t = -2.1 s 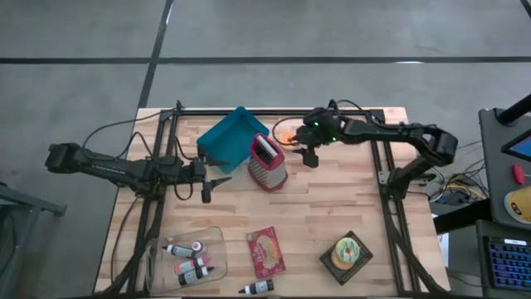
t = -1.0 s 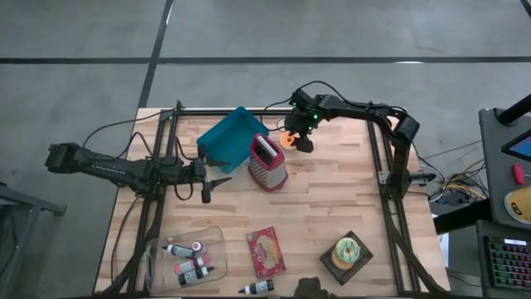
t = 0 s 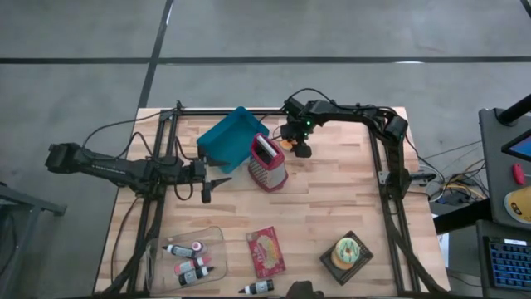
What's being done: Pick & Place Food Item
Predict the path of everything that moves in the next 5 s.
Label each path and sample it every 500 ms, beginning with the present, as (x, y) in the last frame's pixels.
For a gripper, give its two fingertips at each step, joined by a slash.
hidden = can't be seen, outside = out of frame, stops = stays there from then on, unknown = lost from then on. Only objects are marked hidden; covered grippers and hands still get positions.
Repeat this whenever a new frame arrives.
orange donut: (287, 140) (287, 140) (288, 140) (288, 139) (289, 135) (291, 126) (288, 114) (287, 101) (289, 111) (288, 151) (287, 192)
robot's left gripper: (230, 165)/(232, 178) (230, 165)/(232, 178) (230, 165)/(232, 178) (230, 165)/(232, 178) (230, 165)/(232, 178) (230, 165)/(232, 178) (230, 165)/(232, 178) (230, 164)/(232, 178) (231, 167)/(232, 181) (231, 172)/(229, 188) (249, 183)/(245, 198)
robot's right gripper: (290, 152)/(288, 143) (290, 151)/(289, 144) (290, 148)/(289, 146) (290, 146)/(290, 146) (289, 142)/(289, 142) (291, 132)/(291, 132) (288, 121)/(288, 121) (289, 105)/(289, 105) (288, 120)/(288, 120) (294, 172)/(294, 172) (294, 203)/(294, 203)

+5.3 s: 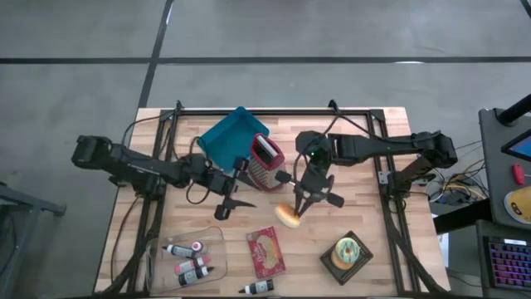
orange donut: (287, 216) (285, 218) (304, 231) (321, 243) (330, 255) (333, 258) (336, 250) (338, 247) (338, 247) (341, 249) (347, 252)
robot's left gripper: (261, 191)/(255, 207) (275, 208)/(267, 222) (258, 206)/(250, 219) (247, 199)/(240, 213) stops
robot's right gripper: (296, 220)/(296, 220) (293, 222)/(293, 222) (310, 238)/(310, 237) (323, 252)/(323, 252) (332, 263)/(332, 263) (334, 268)/(334, 268) (335, 256)/(335, 256) (338, 253)/(338, 253) (335, 254)/(335, 253) (343, 255)/(343, 255) (348, 260)/(348, 260)

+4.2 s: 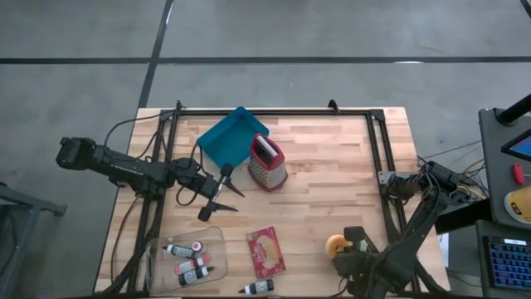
orange donut: (338, 247) (344, 250) (349, 252) stops
robot's right gripper: (337, 254)/(337, 254) (345, 257)/(345, 257) (349, 261)/(349, 261) (350, 263)/(350, 261) (350, 266)/(350, 256) (349, 268)/(350, 256) (350, 265)/(351, 253) (344, 267)/(345, 254) (319, 260)/(320, 247) outside/(304, 296) (288, 285)/(283, 274)

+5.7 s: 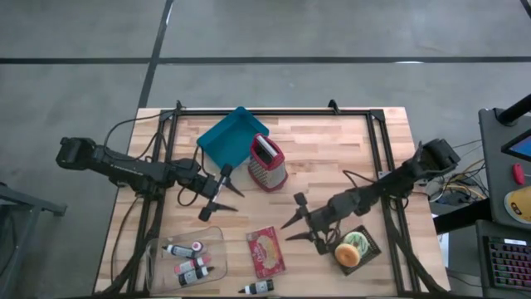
robot's left gripper: (244, 198)/(238, 211) (243, 194)/(239, 207) (236, 189)/(234, 202) (233, 173)/(234, 186) (231, 168)/(232, 181) (229, 165)/(232, 178) (234, 182)/(234, 195) (235, 193)/(233, 206) stops
robot's right gripper: (285, 239)/(281, 229) (278, 242)/(274, 233) (280, 241)/(276, 232) (279, 231)/(276, 223) (274, 209)/(274, 201) (282, 222)/(280, 214) (285, 235)/(283, 226) (284, 248)/(281, 240) (283, 259)/(279, 251) (275, 262)/(273, 258) (271, 257)/(271, 257)

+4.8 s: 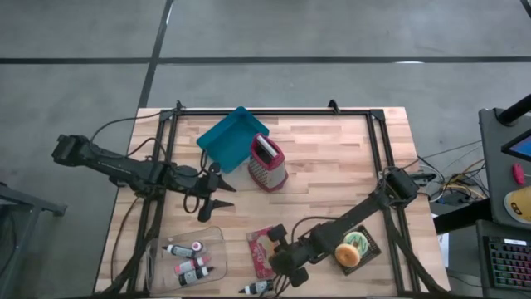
red food packet: (265, 252) (267, 252) (271, 247) (279, 235) (286, 222) (291, 213) stops
robot's right gripper: (272, 259)/(272, 259) (272, 257)/(272, 257) (279, 249)/(279, 249) (288, 227)/(288, 227) (300, 213)/(300, 213) (299, 205)/(299, 205) (295, 234)/(295, 234) (293, 254)/(291, 250) (294, 255)/(290, 244) (306, 243)/(302, 232) (306, 236)/(303, 226)

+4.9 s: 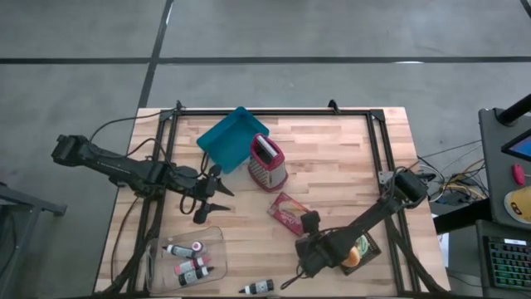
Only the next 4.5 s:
red food packet: (290, 213) (287, 210) (287, 209) (286, 207) (284, 205) (277, 214) (273, 221) (269, 219) (264, 209) (261, 199)
robot's left gripper: (234, 196)/(230, 209) (234, 196)/(230, 209) (234, 196)/(230, 209) (234, 196)/(230, 209) (234, 196)/(230, 209) (234, 196)/(230, 209) (234, 196)/(230, 209) (234, 196)/(230, 209) (235, 199)/(230, 212) (243, 201)/(238, 217)
robot's right gripper: (307, 238)/(304, 228) (302, 227)/(300, 217) (300, 224)/(298, 214) (299, 218)/(299, 216) (296, 215)/(296, 215) (288, 226)/(288, 226) (277, 223)/(277, 223) (275, 217)/(275, 217) (268, 204)/(268, 204) (266, 193)/(266, 193)

